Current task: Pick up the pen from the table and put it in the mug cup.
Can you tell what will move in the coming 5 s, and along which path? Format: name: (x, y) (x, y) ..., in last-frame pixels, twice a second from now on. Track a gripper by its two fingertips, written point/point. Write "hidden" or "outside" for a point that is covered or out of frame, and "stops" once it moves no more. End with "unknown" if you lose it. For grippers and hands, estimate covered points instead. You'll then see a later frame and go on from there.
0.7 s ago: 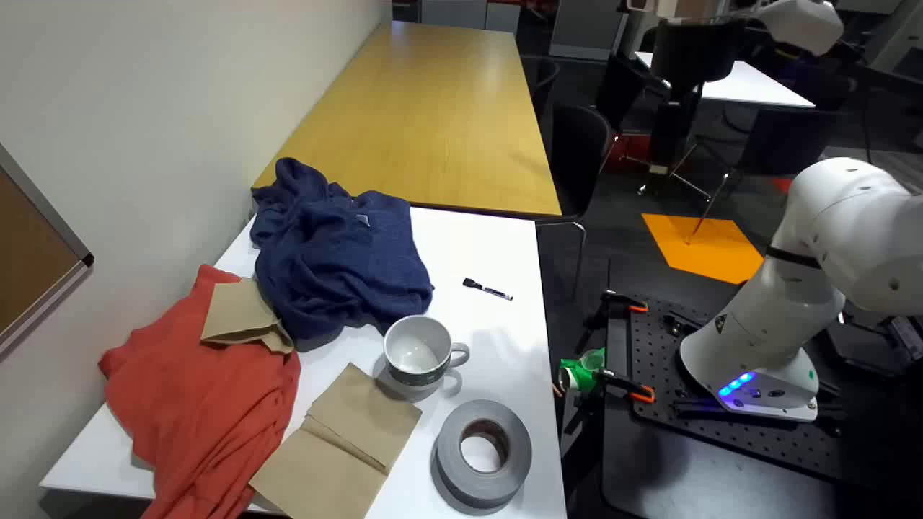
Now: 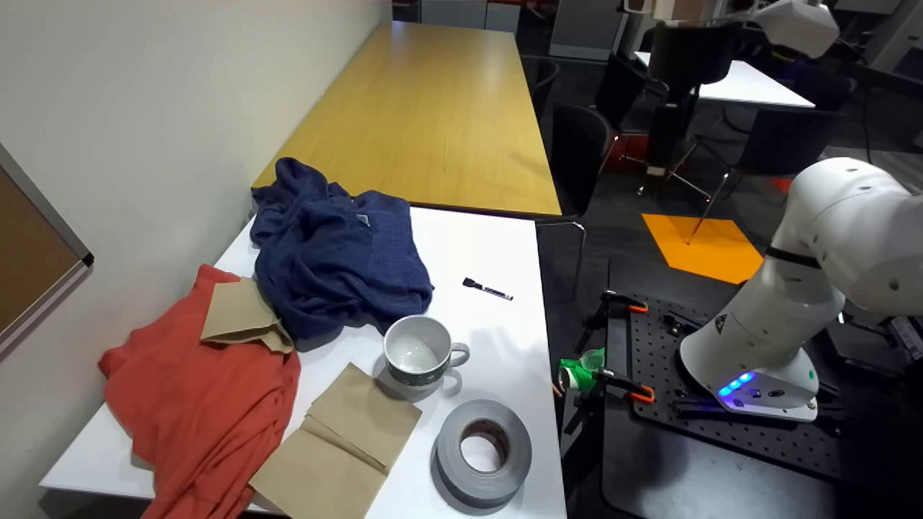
gripper: (664, 161)/(651, 190) (609, 183)/(598, 210) (561, 201)/(547, 228) (551, 210)/(537, 238) (525, 208)/(504, 232) (513, 226)/(492, 250) (511, 244)/(491, 267) (503, 256)/(486, 281) (494, 262)/(481, 288) (490, 264)/(479, 289) (491, 270)/(479, 295)

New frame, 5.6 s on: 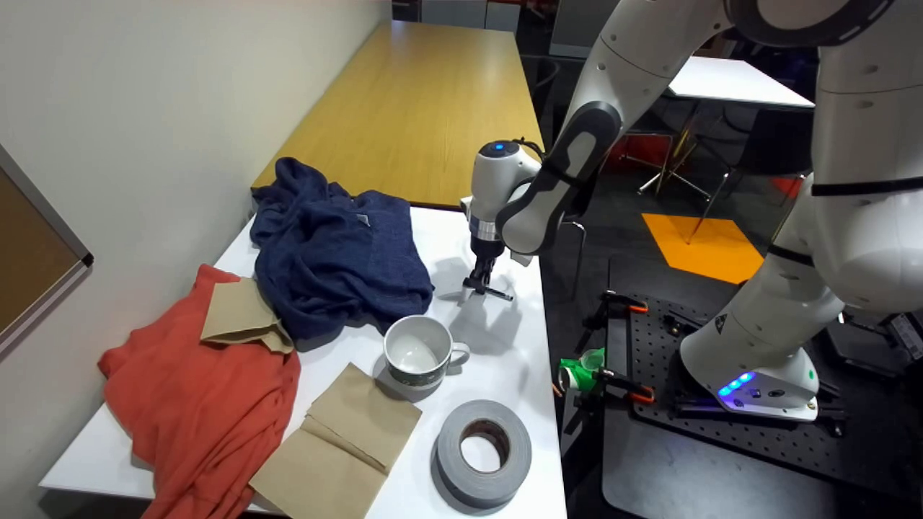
black pen: (487, 290) (469, 282) (451, 273) (432, 271) (422, 289) (422, 301) (413, 313) (408, 324) (407, 332) (408, 349) (410, 356)
gripper: (485, 281)/(480, 291) (480, 279)/(478, 282) (454, 258)/(453, 261) (422, 267)/(422, 271) (412, 291)/(414, 296) (414, 297)/(416, 301) (406, 312)/(409, 316) (402, 324)/(405, 328) (404, 327)/(407, 331) (400, 317)/(410, 339) (392, 301)/(409, 337)

